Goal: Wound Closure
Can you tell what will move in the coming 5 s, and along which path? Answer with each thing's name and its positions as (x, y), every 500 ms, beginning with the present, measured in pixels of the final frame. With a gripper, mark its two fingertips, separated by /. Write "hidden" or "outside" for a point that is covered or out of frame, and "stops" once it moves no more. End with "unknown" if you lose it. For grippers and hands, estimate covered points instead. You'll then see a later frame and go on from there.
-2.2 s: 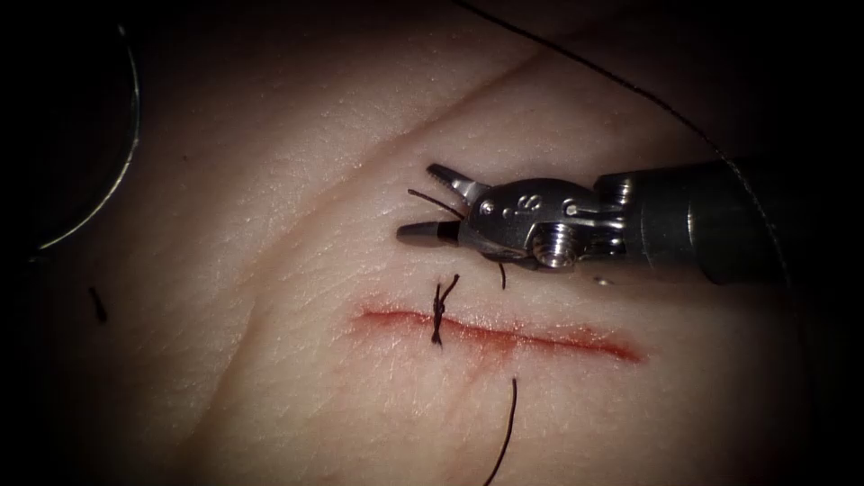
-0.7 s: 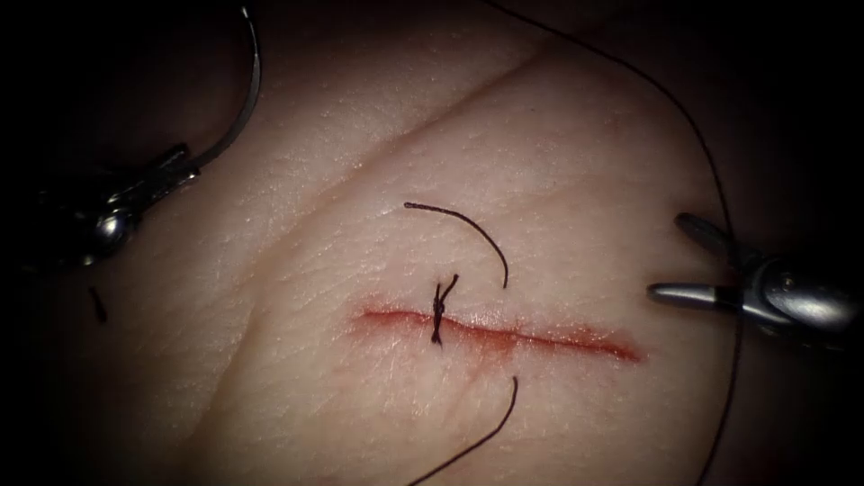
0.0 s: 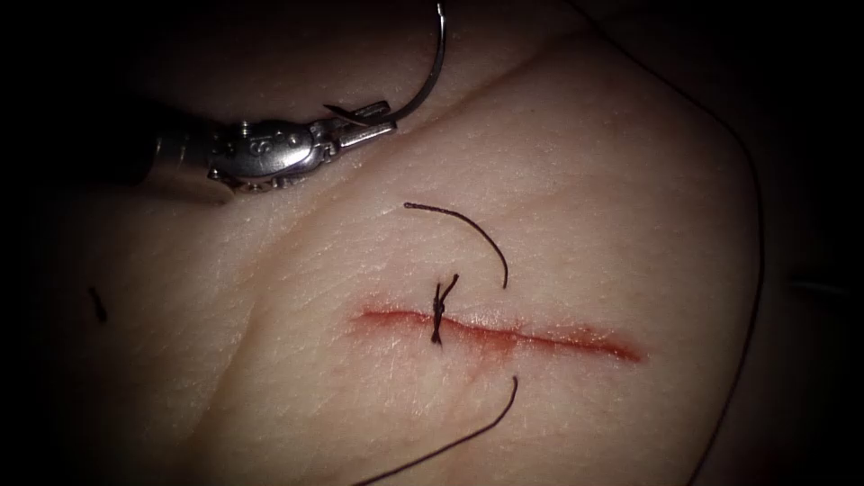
curved suture needle: (412, 94) (516, 99) (504, 86) stops
black suture thread: (583, 270) (591, 283) (591, 290) stops
left gripper: (386, 105)/(396, 127) (490, 109)/(495, 128) (402, 62)/(429, 146) (328, 108)/(347, 192) (311, 208)/(331, 320) (320, 325)/(322, 373) (349, 385)/(338, 458) (367, 423)/(333, 484) (371, 447)/(350, 478) (406, 439)/(401, 460) (459, 421)/(454, 443)
right gripper: (803, 223)/(790, 281) (759, 290)/(755, 296) (783, 239)/(747, 306) outside outside (682, 274)/(647, 378) (666, 281)/(632, 382) (656, 290)/(622, 389) (646, 297)/(614, 393) (626, 313)/(597, 412) (578, 337)/(554, 438)

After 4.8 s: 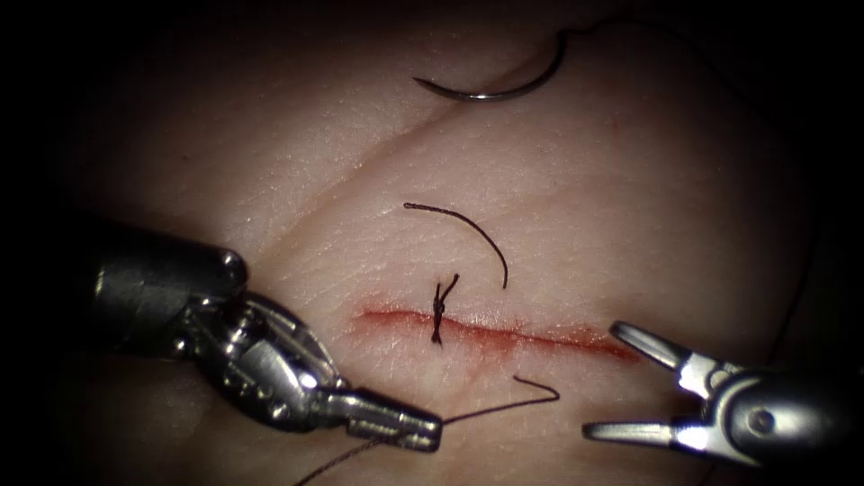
black suture thread: (591, 293) (597, 296) (599, 297) (599, 297) (593, 293) (588, 291) (588, 289) (591, 289) (591, 289) (585, 289) (572, 284)
left gripper: (441, 425)/(436, 447) (486, 414)/(481, 436) (498, 412)/(493, 433) (495, 425)/(482, 464) (460, 346)/(402, 484) (395, 332)/(378, 435) (376, 356)/(366, 441) (350, 370)/(349, 449) (351, 408)/(350, 444) (337, 377)/(337, 397) (309, 324)/(311, 341)
right gripper: (612, 327)/(583, 431) (527, 352)/(510, 450) (499, 402)/(498, 421) (506, 397)/(504, 414) (558, 339)/(555, 354) (586, 331)/(583, 347) (598, 323)/(595, 340) (609, 315)/(606, 332) (612, 313)/(609, 331) (608, 322)/(606, 339) (572, 322)/(560, 404)

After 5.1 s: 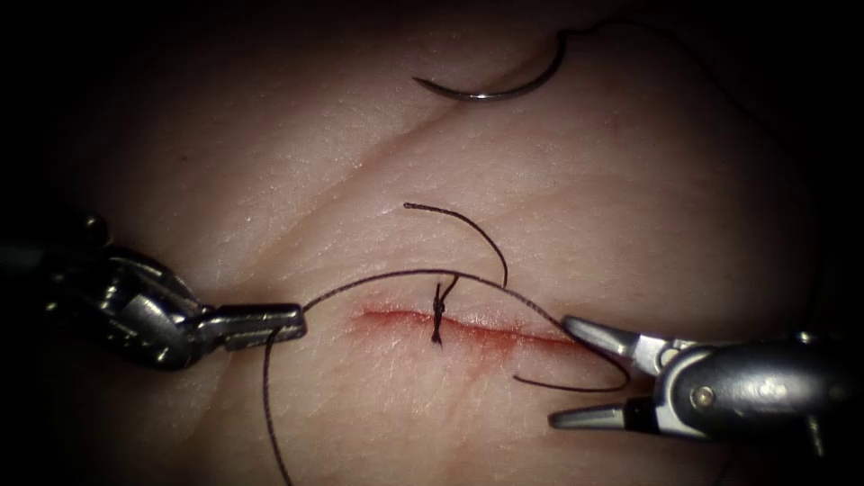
black suture thread: (570, 282) (554, 284) (556, 281) (568, 276) (583, 277) (597, 285) (601, 289) (595, 285) stops
left gripper: (302, 313)/(305, 329) (250, 342)/(252, 360) (261, 335)/(263, 352) (315, 308)/(318, 324) (389, 313)/(391, 329) (455, 354)/(458, 370) (472, 359)/(474, 376) (468, 295)/(470, 313) (475, 246)/(476, 264) (492, 244)/(491, 261) (476, 259)/(476, 275)
right gripper: (563, 321)/(549, 420) (635, 268)/(618, 371) (607, 250)/(600, 301) (523, 277)/(522, 290) (479, 286)/(477, 299) (451, 274)/(448, 288) (431, 269)/(426, 312) (428, 277)/(418, 363) (431, 286)/(422, 367) (434, 301)/(434, 372) (444, 304)/(445, 370)

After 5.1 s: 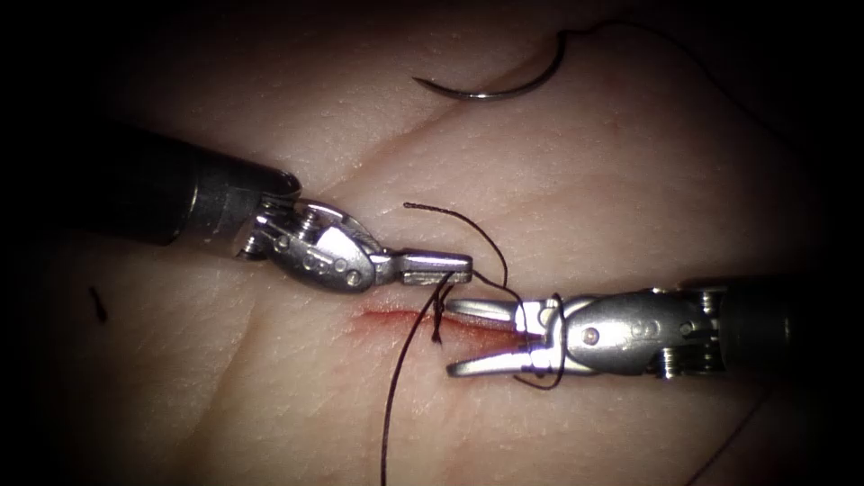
black suture thread: (590, 281) (589, 286) (589, 288) (586, 283) (580, 276) (577, 271) (575, 270) (576, 268) (574, 259) (568, 222) (565, 215)
left gripper: (471, 263)/(471, 278) (460, 336)/(459, 350) (468, 372)/(467, 387) (463, 362)/(462, 378) (452, 338)/(452, 354) (452, 317)/(452, 333) (445, 297)/(446, 314) (427, 261)/(429, 277) (418, 129)/(420, 144) (423, 19)/(425, 27) outside
right gripper: (447, 304)/(447, 370) (467, 288)/(466, 343) (477, 251)/(460, 318) (474, 214)/(441, 287) (459, 182)/(417, 250) (443, 161)/(402, 225) (435, 165)/(401, 218) (446, 192)/(432, 211) (499, 248)/(490, 260) (506, 318)/(496, 329) (504, 369)/(493, 380)

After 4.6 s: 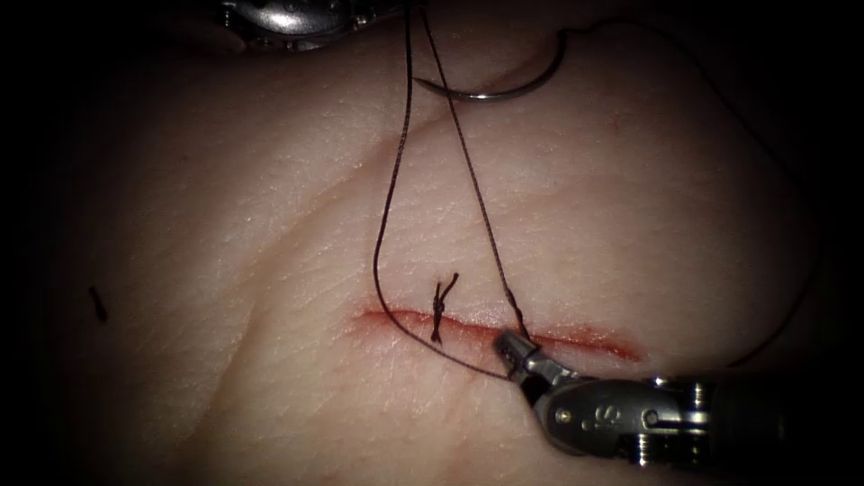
black suture thread: (567, 213) (564, 216) (564, 220) (560, 224) (557, 229) (549, 238) (529, 266) (531, 280) (536, 286) (536, 283) (535, 277)
left gripper: (424, 0)/(427, 5) outside outside outside outside outside (402, 211)/(404, 229) (426, 292)/(425, 312) (449, 322)/(448, 343) (436, 302)/(435, 321) (414, 271)/(414, 288)
right gripper: (505, 332)/(494, 343) (504, 378)/(493, 389) (489, 404)/(478, 414) (497, 414)/(488, 423) (506, 424)/(497, 432) (529, 426)/(515, 445) (610, 397)/(564, 478) (479, 284)/(468, 311) (380, 238)/(378, 253) (372, 208)/(370, 224) (382, 177)/(381, 196)

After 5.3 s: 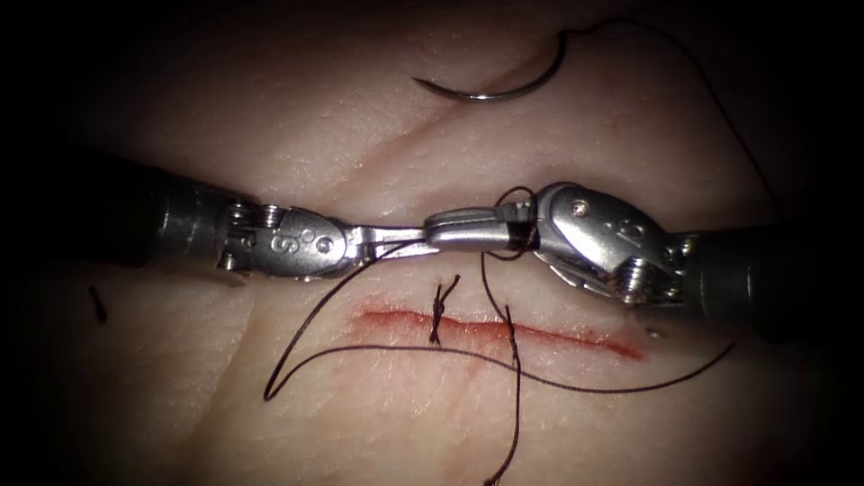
black suture thread: (540, 271) (544, 271) (545, 283) (545, 287) (543, 290) (542, 294) (547, 304) (558, 306) (570, 305) (577, 302) (584, 299)
left gripper: (445, 232)/(445, 248) (468, 212)/(468, 228) (481, 255)/(481, 271) (476, 262)/(475, 279) (471, 281)/(470, 299) (463, 313)/(462, 331) (474, 436)/(471, 454) outside outside outside outside
right gripper: (427, 220)/(427, 239) (453, 348)/(467, 369) (441, 419)/(488, 462) (461, 442)/(521, 484) (467, 441)/(515, 473) (489, 432)/(505, 444) (498, 390)/(512, 401) (504, 331)/(516, 342) (506, 301)/(517, 312) (496, 261)/(515, 291) (487, 221)/(514, 269)

